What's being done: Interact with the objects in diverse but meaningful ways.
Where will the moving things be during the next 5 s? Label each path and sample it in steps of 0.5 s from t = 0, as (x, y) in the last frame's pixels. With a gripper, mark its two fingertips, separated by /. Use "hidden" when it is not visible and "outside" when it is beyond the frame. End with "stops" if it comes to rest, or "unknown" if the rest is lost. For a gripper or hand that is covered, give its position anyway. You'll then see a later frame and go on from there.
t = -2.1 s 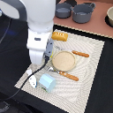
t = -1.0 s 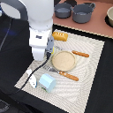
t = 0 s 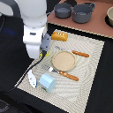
gripper: (37, 53)/(39, 42) (39, 47)/(43, 35) (31, 49)/(43, 39) (22, 53)/(39, 45) (21, 61)/(40, 53) (19, 71)/(39, 66) (16, 74)/(35, 69) (17, 72)/(34, 65) (18, 73)/(35, 67) (20, 74)/(36, 68) (20, 76)/(36, 69)

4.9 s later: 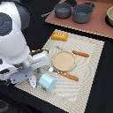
white toy fish: (32, 79) (31, 81) (29, 83) (32, 74) (35, 65) (46, 49) (59, 40) (66, 43) (67, 49) (66, 55) (66, 58)
gripper: (20, 76)/(36, 69) (20, 76)/(33, 71) (23, 75)/(27, 74) (24, 75)/(28, 73) (26, 63)/(31, 61) (37, 40)/(42, 38) (52, 33)/(56, 31) (58, 38)/(62, 36) (58, 44)/(62, 42) (58, 50)/(61, 48) (58, 56)/(61, 53)

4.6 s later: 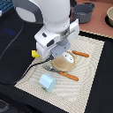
white toy fish: (66, 56) (66, 58) (66, 61) (66, 62) (66, 62) (66, 62) (66, 62) (66, 62) hidden hidden hidden
gripper: (58, 51)/(61, 49) (58, 57)/(61, 54) (60, 58)/(67, 52) (65, 49)/(77, 40) (62, 47)/(77, 40) (57, 48)/(75, 49) (51, 53)/(69, 57) (46, 57)/(64, 62) (41, 61)/(58, 68) (41, 62)/(58, 70) (42, 63)/(58, 70)

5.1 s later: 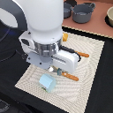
gripper: (41, 63)/(58, 70) (40, 66)/(59, 67) (43, 62)/(63, 60) (45, 60)/(64, 57) (47, 58)/(64, 50) (49, 54)/(61, 43) (46, 50)/(52, 38) (42, 48)/(46, 36) (44, 50)/(47, 38) (44, 53)/(47, 41) (42, 53)/(43, 41)

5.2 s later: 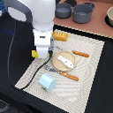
yellow butter box: (40, 53) (39, 51) (40, 49) (47, 38) (55, 35) (63, 34) (70, 36) (77, 38) (79, 41) (81, 44) (82, 45)
gripper: (42, 53)/(42, 41) (41, 51)/(40, 42) (42, 49)/(41, 44) (50, 37)/(49, 33) (59, 31)/(58, 27) (67, 32)/(66, 27) (75, 34)/(74, 29) (82, 37)/(80, 32) (85, 40)/(84, 35) (85, 43)/(82, 36) (84, 46)/(81, 36)

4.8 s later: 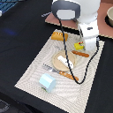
gripper: (84, 46)/(81, 36) (84, 46)/(80, 35) (85, 39)/(81, 28) (88, 28)/(80, 18) (90, 24)/(78, 15) (83, 34)/(71, 24) (71, 49)/(61, 35) (56, 63)/(50, 47) (48, 72)/(41, 55) (51, 72)/(39, 57) (52, 74)/(39, 60)

